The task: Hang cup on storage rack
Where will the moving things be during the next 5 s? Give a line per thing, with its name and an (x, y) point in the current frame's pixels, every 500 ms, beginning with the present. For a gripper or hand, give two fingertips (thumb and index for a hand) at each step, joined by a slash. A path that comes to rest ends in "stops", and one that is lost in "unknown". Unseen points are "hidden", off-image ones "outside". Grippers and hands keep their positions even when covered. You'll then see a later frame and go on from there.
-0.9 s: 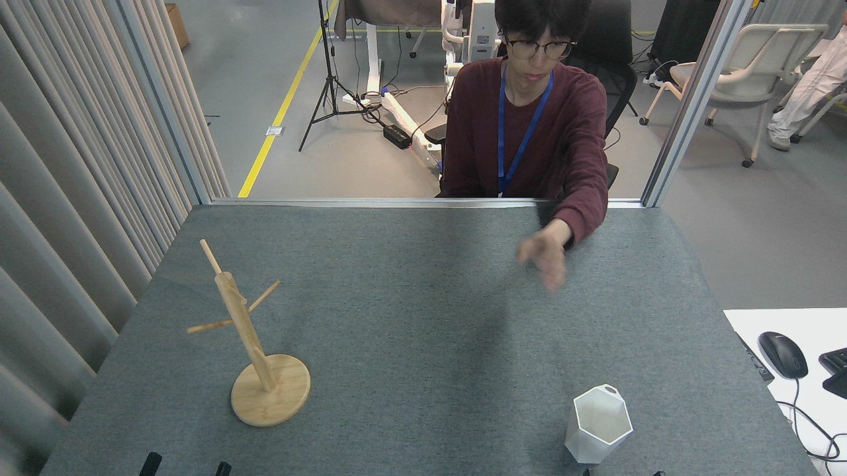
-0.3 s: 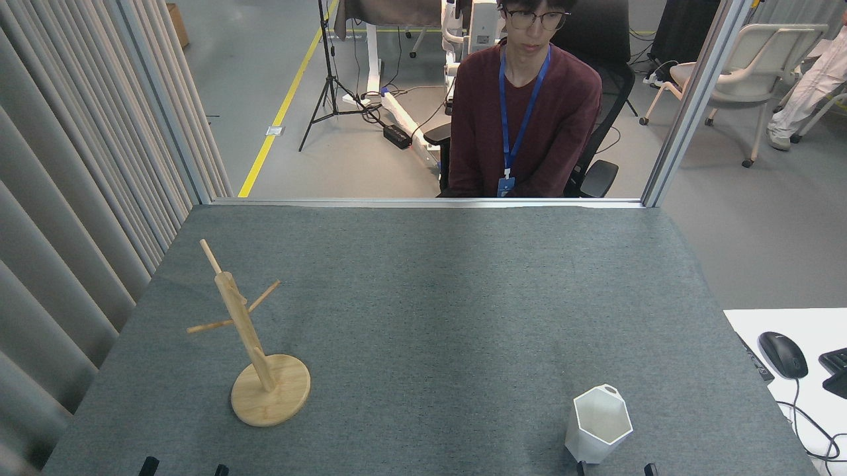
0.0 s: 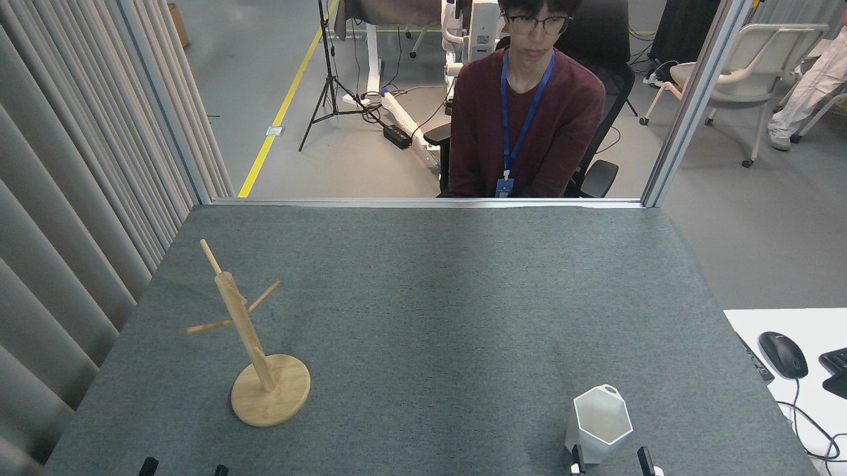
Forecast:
white hexagonal cup: (598, 423) (598, 423) (609, 394) (492, 377) (448, 392) (437, 416) (421, 439) (417, 449) (417, 441) (410, 439) (310, 420)
robot's left gripper: (156, 456)/(220, 462) (155, 457)/(219, 463) (172, 448)/(236, 456) (362, 437)/outside (408, 442)/outside (404, 439)/outside (402, 434)/outside (422, 427)/(444, 445) (424, 421)/(440, 435) (416, 419)/(432, 432) (286, 399)/(307, 406)
robot's right gripper: (636, 445)/(576, 446) (624, 424)/(568, 425) (613, 393)/(593, 392) (493, 363)/(472, 368) (433, 392)/(411, 400) (442, 412)/(420, 422) (425, 435)/(402, 446) (420, 450)/(397, 463) (446, 445)/outside (535, 401)/(465, 416) (664, 472)/(600, 466)

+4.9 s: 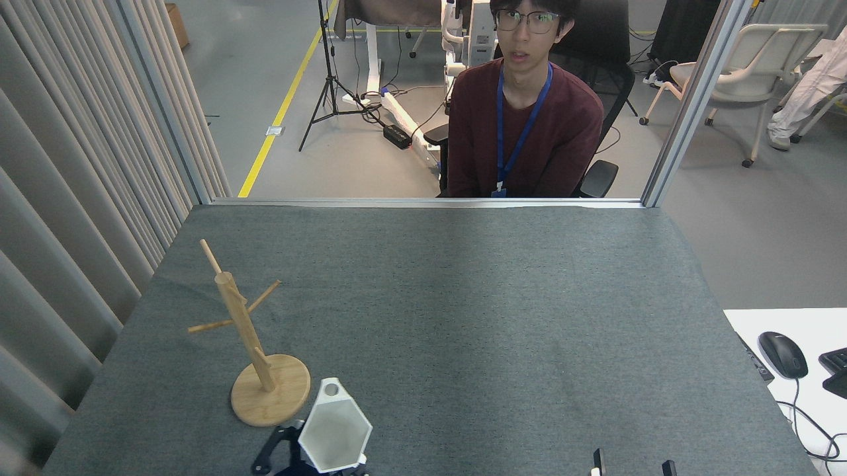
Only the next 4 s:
white hexagonal cup: (335, 428) (227, 391) (181, 371) (184, 361) (196, 358) (209, 359) (216, 359) (225, 360) (225, 360)
hand on the left: outside outside outside outside outside (31, 342)/(30, 361) (109, 217)/(103, 230) (262, 145)/(257, 156) (393, 77)/(384, 87)
robot's left gripper: (335, 406)/(353, 415) (185, 375)/(208, 378) (170, 353)/(193, 356) (173, 343)/(196, 347) (185, 339)/(207, 345) (200, 340)/(221, 347) (186, 341)/(243, 360) (190, 376)/(247, 395) (160, 451)/(225, 456)
robot's right gripper: (662, 458)/(599, 450) outside/(599, 473) (661, 474)/(597, 470) (662, 472)/(598, 468) (664, 471)/(600, 467) (664, 472)/(600, 468) (661, 465)/(598, 461) (662, 464)/(598, 460) (656, 474)/(592, 475)

